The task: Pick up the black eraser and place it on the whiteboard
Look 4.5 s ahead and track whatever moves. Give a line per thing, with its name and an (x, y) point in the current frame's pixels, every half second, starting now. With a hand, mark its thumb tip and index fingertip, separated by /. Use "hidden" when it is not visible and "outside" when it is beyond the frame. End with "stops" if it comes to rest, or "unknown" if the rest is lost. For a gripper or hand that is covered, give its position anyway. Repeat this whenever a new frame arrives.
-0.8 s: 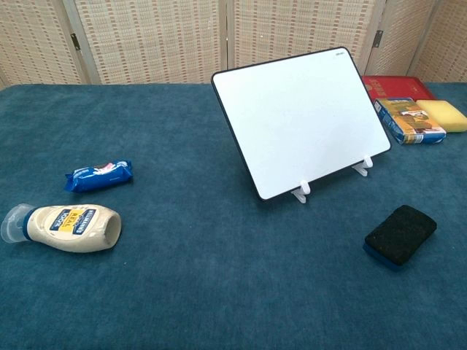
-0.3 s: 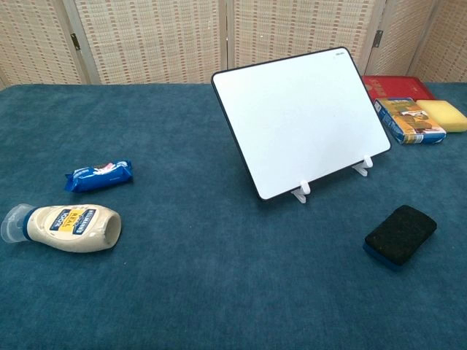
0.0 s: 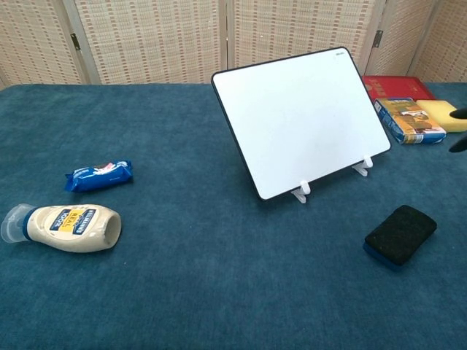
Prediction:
black eraser with blue base: (401, 237) (401, 237) (401, 237) (399, 228) (378, 176) (342, 124) (322, 111) stops
five-fingered robot hand: (466, 208)/(450, 150) (461, 244)/(407, 193) (444, 253)/(387, 208) (424, 242)/(386, 207) (391, 189)/(374, 159) (351, 139)/(342, 107) (331, 126)/(318, 80) (346, 126)/(326, 54) outside outside

